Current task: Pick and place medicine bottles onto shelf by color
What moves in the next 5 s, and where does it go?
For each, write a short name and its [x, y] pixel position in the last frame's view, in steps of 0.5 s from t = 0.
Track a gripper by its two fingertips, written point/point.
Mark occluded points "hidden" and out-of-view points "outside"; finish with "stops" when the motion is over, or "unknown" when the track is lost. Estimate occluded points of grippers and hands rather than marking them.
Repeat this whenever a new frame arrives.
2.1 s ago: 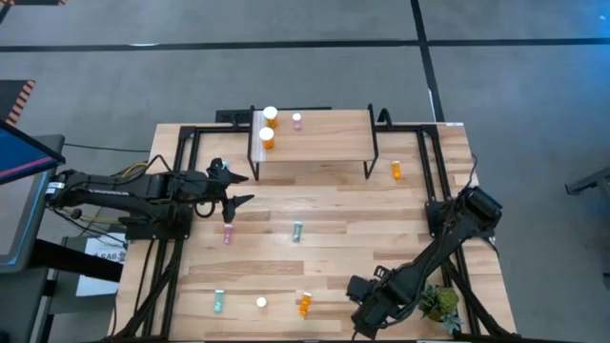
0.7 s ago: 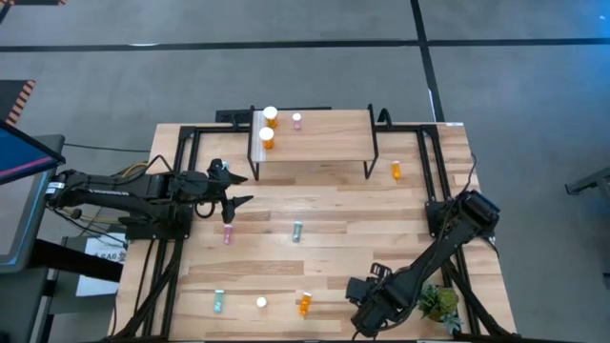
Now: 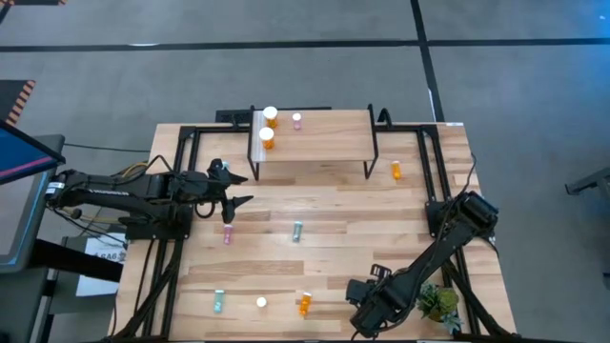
robot's right gripper: [366, 306]/[369, 296] [361, 300]/[364, 291] [342, 268]/[343, 259] [312, 204]/[313, 195] [301, 148]/[304, 141] [301, 135]/[304, 127] [298, 122]/[302, 115] [302, 136]/[305, 129] [301, 138]/[304, 131] [299, 135]/[303, 127] [304, 137]/[308, 128]

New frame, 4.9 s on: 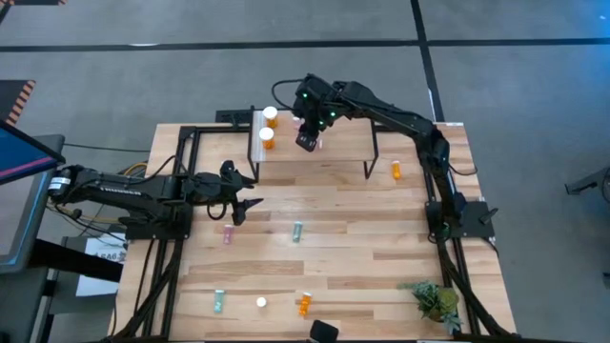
pink medicine bottle: [313, 144] [313, 144] [313, 144] [313, 144] [312, 144] [312, 144] [311, 144] [310, 144] [308, 147] [300, 177] [297, 195]
robot's left gripper: [258, 183]/[262, 199] [257, 184]/[261, 200] [258, 183]/[263, 199] [258, 184]/[263, 199] [258, 184]/[263, 200] [258, 184]/[263, 200] [258, 184]/[263, 200] [258, 184]/[263, 200] [258, 183]/[263, 199] [267, 183]/[270, 200] [278, 179]/[284, 196]
robot's right gripper: [300, 136]/[305, 128] [310, 136]/[314, 128] [321, 142]/[324, 133] [319, 153]/[324, 139] [319, 152]/[324, 138] [316, 153]/[321, 139] [317, 151]/[320, 141] [318, 149]/[320, 143] [314, 150]/[316, 143] [309, 183]/[309, 175] [307, 200]/[307, 192]

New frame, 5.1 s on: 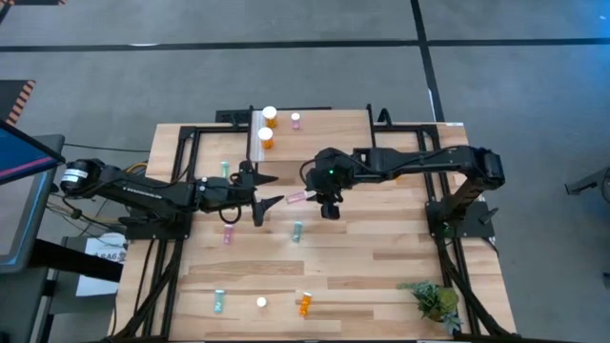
robot's left gripper: [279, 179]/[284, 196] [279, 180]/[284, 197] [279, 181]/[284, 197] [279, 181]/[284, 197] [278, 182]/[284, 198] [278, 182]/[283, 198] [268, 177]/[272, 194] [278, 187]/[281, 205] [283, 185]/[287, 202] [283, 189]/[285, 197] [284, 191]/[285, 196]
robot's right gripper: [307, 201]/[306, 192] [307, 201]/[306, 192] [306, 200]/[306, 191] [305, 200]/[304, 191] [299, 199]/[299, 190] [298, 199]/[298, 190] [299, 192]/[299, 182] stops

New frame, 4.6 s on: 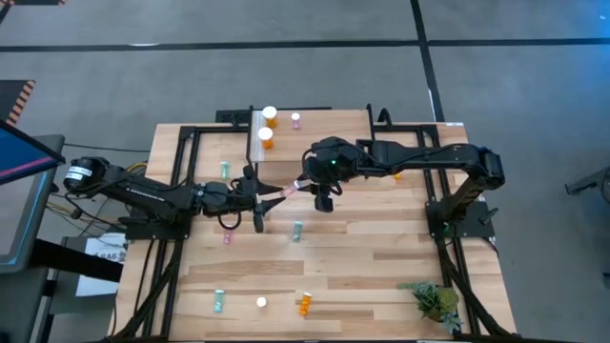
pink medicine bottle: [290, 190] [291, 190] [292, 190] [290, 191] [286, 194] [286, 196] [286, 197] [285, 195] [284, 193] [283, 191] [298, 150]
robot's left gripper: [284, 190]/[285, 197] [284, 191]/[285, 196] [284, 191]/[285, 196] [286, 195]/[286, 201] [276, 195]/[276, 201] [281, 199]/[281, 205] [282, 199]/[281, 205] [282, 199]/[281, 205] [283, 200]/[282, 207] [283, 191]/[284, 205] [261, 174]/[265, 189]
robot's right gripper: [298, 191]/[298, 181] [298, 192]/[298, 181] [301, 193]/[302, 178] [310, 198]/[310, 182] [308, 202]/[307, 186] [286, 209]/[284, 193] [282, 210]/[280, 195] [282, 206]/[281, 198] [281, 206]/[280, 198] [280, 194]/[280, 186] [294, 146]/[298, 141]

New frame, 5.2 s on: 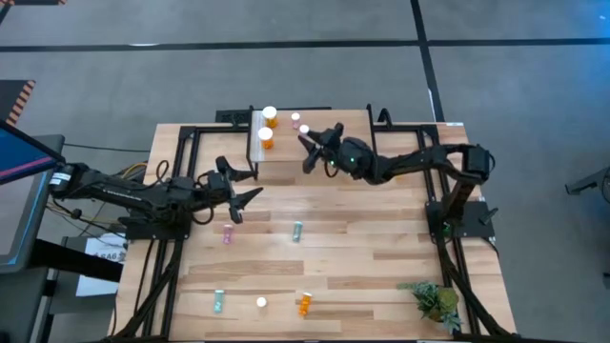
robot's left gripper: [259, 174]/[263, 188] [259, 173]/[263, 187] [259, 174]/[263, 188] [259, 174]/[263, 188] [259, 174]/[263, 188] [259, 174]/[263, 188] [259, 175]/[263, 189] [236, 177]/[240, 190] [239, 189]/[243, 200] [230, 183]/[237, 192] [226, 203]/[232, 210]
robot's right gripper: [298, 137]/[303, 132] [289, 134]/[294, 129] [288, 138]/[293, 134] [289, 138]/[294, 134] [290, 139]/[295, 134] [288, 141]/[298, 133] [292, 143]/[302, 135] [295, 171]/[304, 159] [306, 191]/[313, 176] [315, 206]/[321, 191] [318, 206]/[324, 191]

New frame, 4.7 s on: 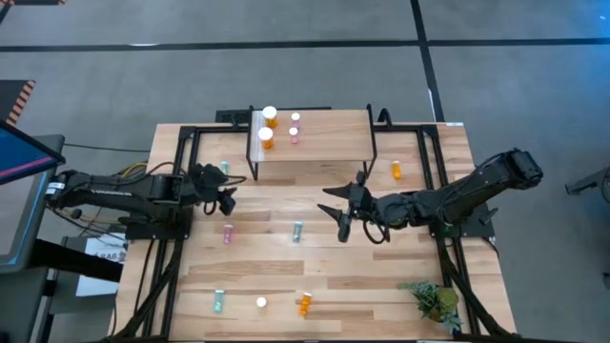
robot's left gripper: [228, 180]/[236, 188] [225, 218]/[229, 225] [223, 228]/[227, 235] [222, 225]/[228, 233] [221, 231]/[228, 242] [223, 234]/[227, 243] [237, 235]/[239, 240] [222, 230]/[225, 239] [222, 232]/[227, 247] [224, 234]/[227, 247] [230, 235]/[232, 241]

